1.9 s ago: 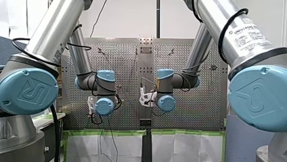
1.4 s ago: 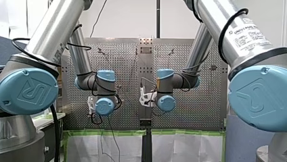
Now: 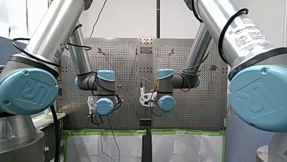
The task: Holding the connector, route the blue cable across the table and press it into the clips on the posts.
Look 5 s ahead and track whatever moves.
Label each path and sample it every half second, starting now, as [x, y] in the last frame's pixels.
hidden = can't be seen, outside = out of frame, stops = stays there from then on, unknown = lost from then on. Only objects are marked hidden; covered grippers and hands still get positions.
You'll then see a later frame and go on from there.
thin blue cable with connector: [113, 134] [112, 134] [111, 135] [109, 135] [105, 133] [105, 129] [103, 119] [100, 109] [96, 104] [92, 99] [91, 94]
robot's left gripper: [117, 98] [117, 98] [117, 98] [115, 98] [111, 101] [111, 99] [108, 87] [103, 72] [95, 63] stops
robot's right gripper: [153, 96] [153, 97] [151, 109] [152, 114] [152, 114] [151, 109] [144, 90] [138, 68] [133, 62] [129, 59] [126, 57]

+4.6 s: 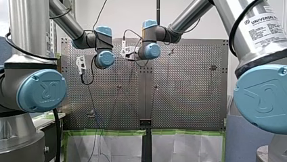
thin blue cable with connector: [91, 98] [91, 93] [87, 90] [89, 87] [88, 87] [89, 88] [87, 89] [86, 90] [85, 90] [85, 90] [89, 89]
robot's left gripper: [99, 62] [96, 59] [92, 54] [91, 49] [91, 49] [91, 49] [90, 49] [94, 52] [91, 54] [88, 57] [88, 59]
robot's right gripper: [128, 58] [126, 58] [123, 52] [121, 48] [118, 51] [118, 49] [121, 49] [125, 50] stops

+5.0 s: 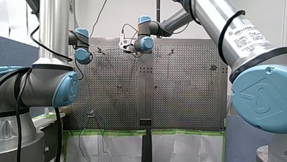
thin blue cable with connector: [89, 89] [92, 89] [93, 88] [94, 87] [94, 87] [95, 87] [95, 88] [95, 88] [95, 88] [94, 90] [91, 92]
robot's left gripper: [88, 59] [90, 62] [93, 55] [100, 39] [105, 40] [107, 46] [111, 49] [111, 51] [110, 51] [109, 54] [105, 59]
robot's right gripper: [125, 50] [126, 50] [126, 51] [127, 51] [127, 51] [127, 51] [127, 51] [127, 51] [127, 51] [127, 52] [127, 61]

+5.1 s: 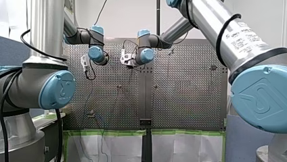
thin blue cable with connector: [91, 93] [87, 98] [84, 100] [87, 101] [89, 102] [91, 102] [91, 101] [93, 100] stops
robot's left gripper: [105, 61] [107, 74] [109, 81] [109, 87] [110, 88] [111, 88] [112, 86] [113, 90] [113, 89] [110, 91] [110, 89]
robot's right gripper: [128, 66] [130, 76] [132, 81] [131, 87] [133, 85] [134, 89] [138, 89] [140, 89] [141, 88] [142, 88] [144, 90]

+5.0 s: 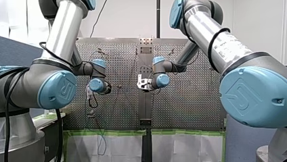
robot's left gripper: [110, 89] [110, 88] [116, 82] [126, 86] [135, 81] [130, 85] [131, 85] [129, 86] [128, 87] [128, 88] [128, 81]
robot's right gripper: [144, 90] [144, 90] [145, 89] [146, 89] [146, 89] [146, 89] [146, 89] [146, 89] [146, 89] [146, 85] [147, 76]

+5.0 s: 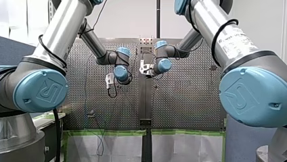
thin blue cable with connector: [96, 94] [97, 90] [98, 86] [99, 83] [100, 83] [101, 83] [102, 84] [103, 83] [105, 81] [110, 75] [110, 73]
robot's left gripper: [128, 81] [128, 70] [131, 57] [131, 46] [132, 54] [131, 54] [130, 52] [131, 52] [128, 52] stops
robot's right gripper: [147, 76] [149, 69] [148, 55] [150, 40] [150, 47] [151, 49] [151, 50] [151, 51] [156, 49] [158, 53] [160, 53]

